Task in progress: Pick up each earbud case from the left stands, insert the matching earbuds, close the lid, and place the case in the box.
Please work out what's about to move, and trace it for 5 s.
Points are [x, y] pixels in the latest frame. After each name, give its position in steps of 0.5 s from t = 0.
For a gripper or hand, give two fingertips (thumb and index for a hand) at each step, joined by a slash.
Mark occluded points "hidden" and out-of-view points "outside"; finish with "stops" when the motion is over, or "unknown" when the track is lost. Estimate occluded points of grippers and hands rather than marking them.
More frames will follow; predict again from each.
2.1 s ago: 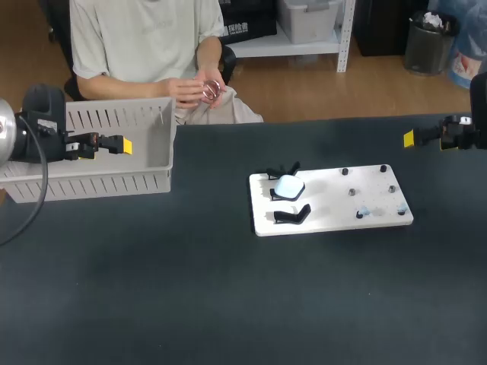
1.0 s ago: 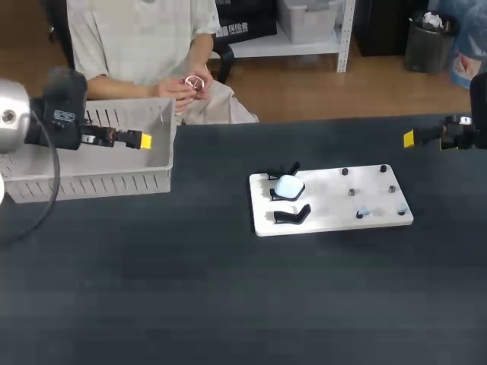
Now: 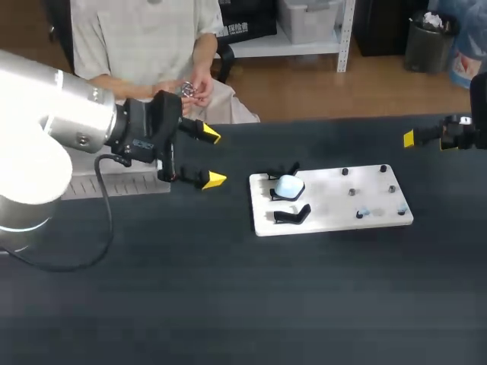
light blue earbud case: [289, 186] [289, 186] [289, 186] [289, 186] [289, 186] [289, 186] [289, 186] [289, 186] [289, 186] [289, 185] [285, 168]
shiny metal ring puzzle: [188, 90] [190, 84] [202, 79] [210, 75] [217, 71] [219, 74] stops
hand on the left: [183, 84]/[196, 99] [190, 77]/[199, 91] [199, 75]/[211, 82] [206, 71]/[221, 78] [213, 66]/[229, 75] [214, 71]/[231, 77] [213, 73]/[228, 81] [214, 73]/[227, 83] [215, 72]/[228, 78] [218, 72]/[227, 75] [216, 68]/[225, 72]
hand on the right: [193, 84]/[195, 96] [196, 79]/[197, 89] [206, 76]/[208, 85] [212, 72]/[215, 81] [216, 68]/[221, 77] [216, 69]/[223, 82] [216, 71]/[226, 87] [218, 73]/[227, 90] [220, 73]/[227, 91] [221, 72]/[226, 89] [221, 72]/[220, 86]
robot's left gripper: [216, 138]/[221, 176] [245, 159]/[242, 193] [257, 168]/[255, 199] [265, 178]/[265, 201] [274, 176]/[275, 197] [279, 177]/[280, 196] [283, 179]/[283, 195] [286, 179]/[287, 195] [288, 181]/[289, 194] [288, 184]/[288, 192] [286, 172]/[286, 180]

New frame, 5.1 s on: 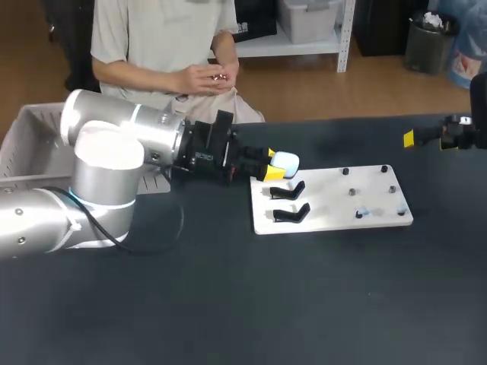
light blue earbud case: [285, 165] [277, 153] [269, 152] [271, 154] [275, 159] [277, 161] [278, 162] stops
shiny metal ring puzzle: [219, 78] [220, 83] [221, 89] [221, 89] [223, 86] [225, 87] [225, 87] [225, 87] [223, 87] [223, 89] [226, 90]
hand on the left: [216, 68]/[224, 71] [216, 77]/[224, 82] [217, 85]/[223, 95] [217, 84]/[220, 95] [218, 80]/[220, 89] [219, 82]/[221, 89] [219, 81]/[219, 90] [218, 81]/[217, 91] [219, 80]/[219, 91] [219, 84]/[222, 94] [218, 89]/[225, 97]
hand on the right: [221, 72]/[219, 85] [222, 79]/[222, 90] [222, 85]/[226, 95] [221, 83]/[226, 96] [218, 77]/[225, 92] [222, 80]/[226, 91] [223, 78]/[229, 91] [224, 77]/[231, 91] [221, 78]/[227, 91] [220, 82]/[227, 93] [224, 85]/[233, 95]
robot's left gripper: [284, 166]/[284, 174] [281, 151]/[280, 161] [270, 150]/[269, 160] [271, 150]/[271, 161] [276, 157]/[276, 168] [279, 159]/[279, 170] stops
robot's right gripper: [408, 143]/[442, 145] [408, 143]/[442, 145] [408, 143]/[442, 145] [404, 141]/[438, 143] [373, 147]/[405, 147] [339, 159]/[372, 156] [309, 173]/[344, 165] [293, 176]/[329, 167] [284, 176]/[319, 168] [287, 170]/[322, 163] [295, 147]/[331, 141]

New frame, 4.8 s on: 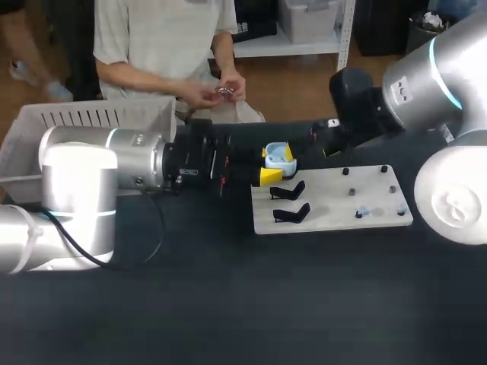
light blue earbud: [403, 208] [403, 208] [403, 208] [403, 208] [403, 208] [403, 208] [403, 208] [401, 205] [396, 190] [390, 174] [368, 156]
robot's right gripper: [290, 160]/[326, 154] [331, 146]/[368, 133] [388, 188]/[431, 171] [393, 207]/[433, 192] [398, 211]/[422, 204] [396, 212]/[416, 208] [398, 212]/[413, 209] [401, 213]/[412, 210] [402, 211]/[410, 209] [393, 186]/[402, 183] [367, 159]/[376, 156]

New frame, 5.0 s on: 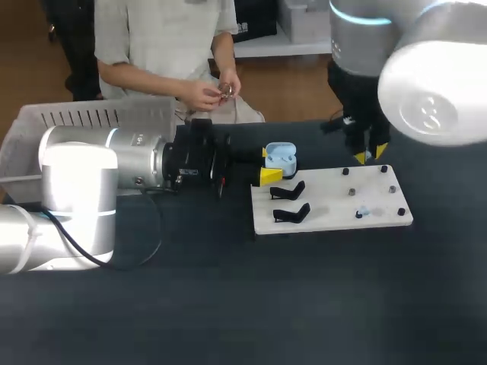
light blue earbud case: [281, 160] [281, 160] [281, 160] [285, 162] [292, 167] stops
light blue earbud: [368, 156] [355, 150] [342, 141] [337, 151] [331, 145] [326, 147] [313, 154] [304, 159] [298, 157] [297, 156] [294, 156]
hand on the left: [219, 90]/[221, 99] [220, 91]/[224, 98] [224, 94]/[227, 102] [222, 94]/[228, 102] [221, 90]/[226, 97] [220, 88]/[230, 98] [219, 86]/[229, 102] [220, 85]/[231, 98] [221, 87]/[231, 95] [221, 84]/[231, 94] [218, 90]/[228, 97]
robot's left gripper: [282, 161]/[281, 171] [282, 161]/[281, 171] [282, 161]/[281, 171] [287, 163]/[287, 173] [294, 168]/[293, 178] stops
robot's right gripper: [367, 159]/[376, 156] [353, 154]/[362, 150] [340, 143]/[350, 142] [333, 151]/[343, 153] [330, 146]/[339, 147] [326, 147]/[336, 150] [311, 154]/[321, 157] [304, 162]/[314, 165] [297, 157]/[305, 160] stops

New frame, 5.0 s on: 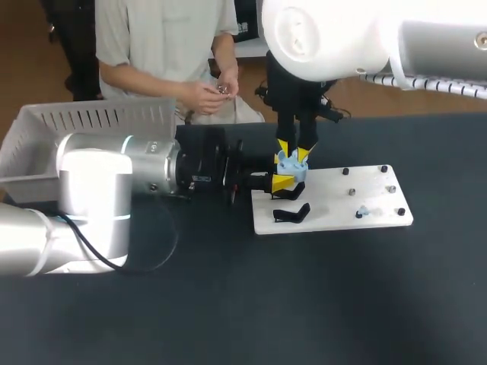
shiny metal ring puzzle: [223, 90] [223, 93] [221, 91] [218, 92] [212, 99] [205, 106] [199, 113] [198, 120] [205, 122] [203, 118] [204, 117]
hand on the left: [218, 90]/[228, 97] [224, 90]/[224, 97] [224, 90]/[226, 99] [217, 92]/[225, 98] [209, 98]/[217, 105] [202, 104]/[209, 113] [194, 109]/[201, 120] [189, 119]/[193, 124] outside [196, 116]/[201, 122] outside
hand on the right: [221, 86]/[230, 97] [218, 85]/[226, 103] [218, 84]/[224, 101] [214, 85]/[223, 102] [207, 92]/[217, 108] [201, 98]/[211, 114] [194, 105]/[205, 119] [194, 116]/[204, 124] [204, 116]/[212, 124] [201, 114]/[211, 123] [203, 111]/[213, 123]
robot's right gripper: [295, 157]/[303, 160] [295, 159]/[303, 162] [296, 160]/[304, 163] [298, 162]/[306, 165] [295, 165]/[305, 169] [300, 153]/[334, 163] [337, 177]/[372, 181] [353, 201]/[378, 206] [356, 205]/[378, 210] [359, 210]/[378, 214] [361, 213]/[377, 216]

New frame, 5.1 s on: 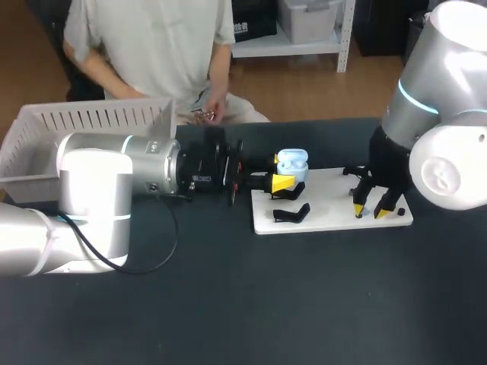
light blue earbud: [364, 211] [364, 211] [364, 211] [355, 193] [346, 174] [338, 156] [329, 150] [318, 151] [306, 155] [296, 159] [290, 161]
shiny metal ring puzzle: [205, 116] [223, 114] [229, 114] [218, 111] [207, 107] [196, 104] [194, 101] [192, 102] [189, 106] [186, 110] [180, 116]
hand on the left: outside outside outside outside outside [119, 97]/[113, 106] [158, 91]/[155, 99] [177, 94]/[177, 101] [183, 102]/[184, 109] [187, 109]/[190, 116] outside
hand on the right: [204, 110]/[213, 122] [218, 109]/[227, 121] [226, 109]/[232, 121] [215, 105]/[218, 117] [205, 102]/[204, 113] [194, 99]/[190, 109] [195, 96]/[190, 108] [194, 97]/[191, 110] [192, 102]/[192, 115] [188, 107]/[192, 119] [179, 111]/[187, 122]
robot's right gripper: [361, 213]/[377, 217] [362, 214]/[372, 216] [363, 213]/[371, 215] [369, 197]/[377, 199] [369, 173]/[378, 174] [336, 159]/[346, 159] [322, 151]/[332, 152] [308, 151]/[318, 150] [292, 154]/[301, 151] [292, 159]/[301, 156] [287, 160]/[295, 157]

